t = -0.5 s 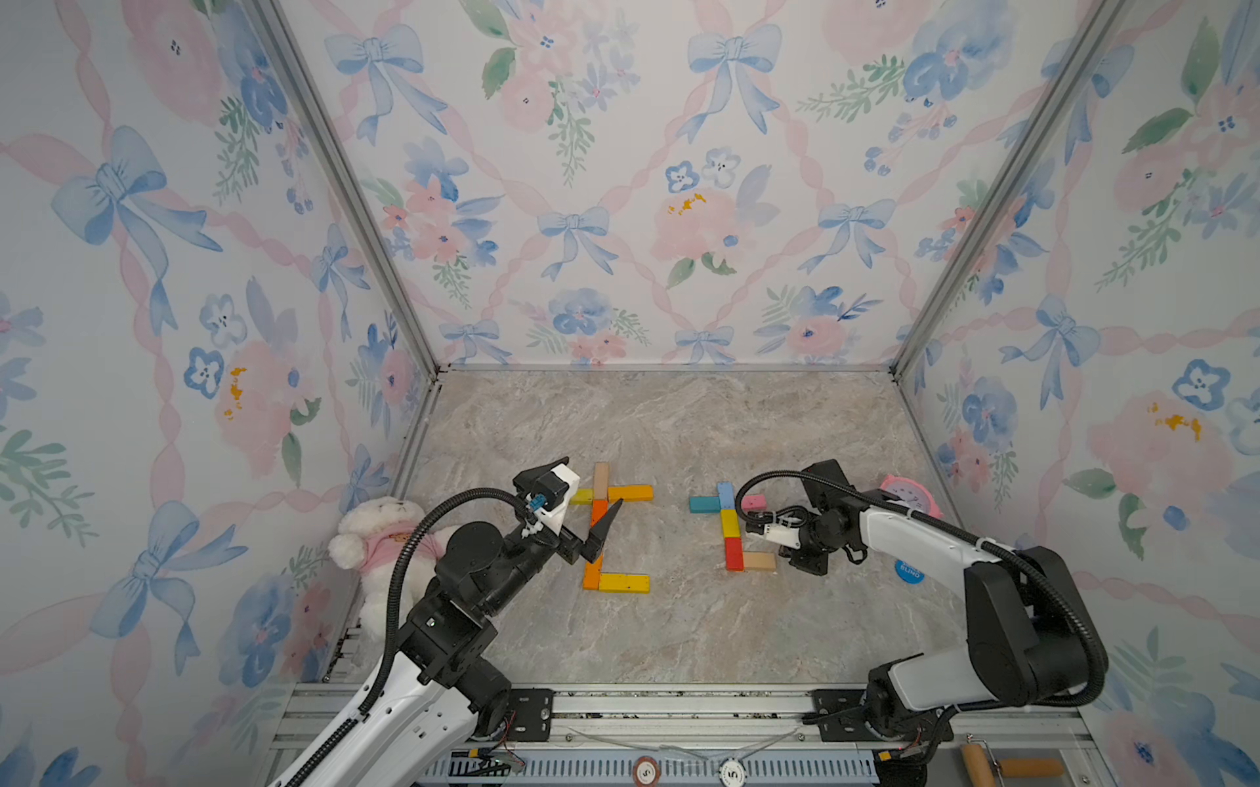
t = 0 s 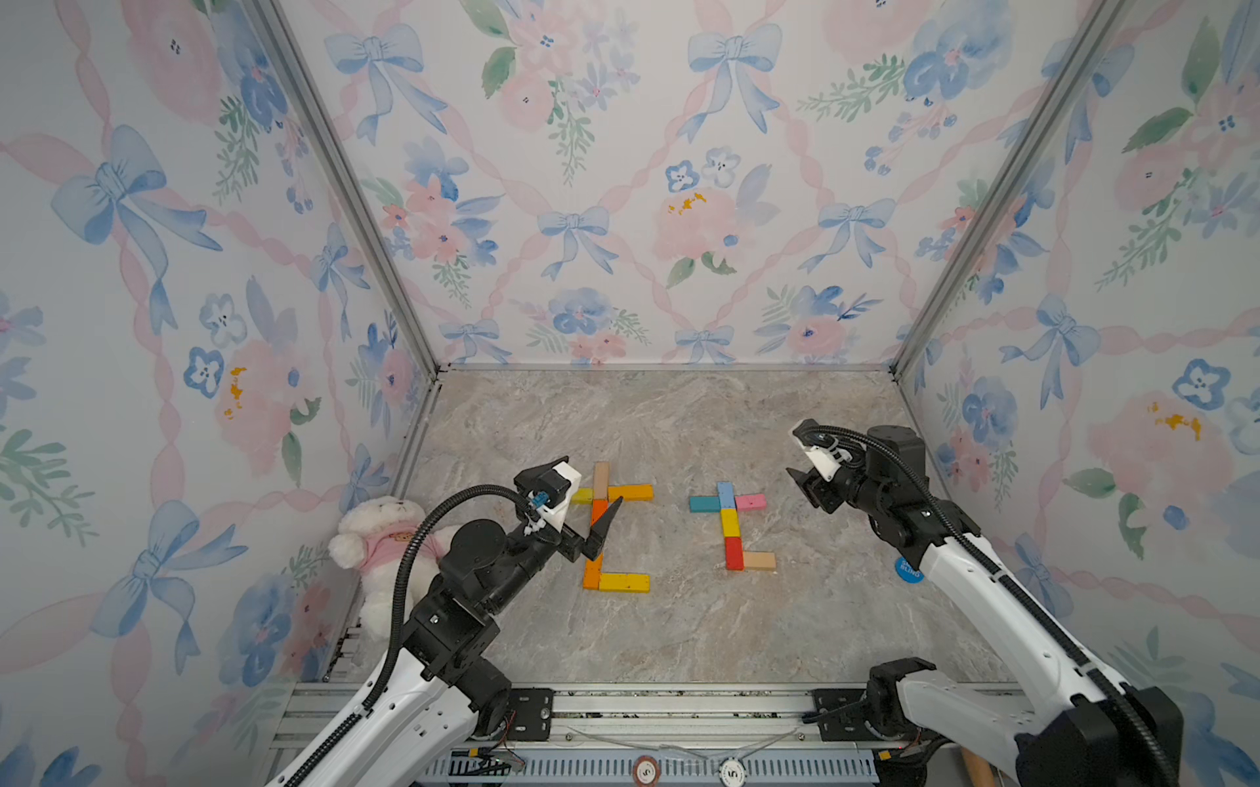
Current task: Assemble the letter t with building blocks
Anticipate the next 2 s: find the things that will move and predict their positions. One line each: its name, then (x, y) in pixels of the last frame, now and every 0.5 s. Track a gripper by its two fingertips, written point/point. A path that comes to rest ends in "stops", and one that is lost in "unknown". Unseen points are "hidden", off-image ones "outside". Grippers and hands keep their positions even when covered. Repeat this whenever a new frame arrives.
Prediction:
robot's left gripper: (569, 459)/(620, 498) (528, 448)/(585, 464) (499, 488)/(550, 495) stops
robot's right gripper: (789, 469)/(816, 443) (848, 454)/(907, 454) (838, 492)/(889, 501) (817, 481)/(867, 485) (821, 471)/(870, 477)

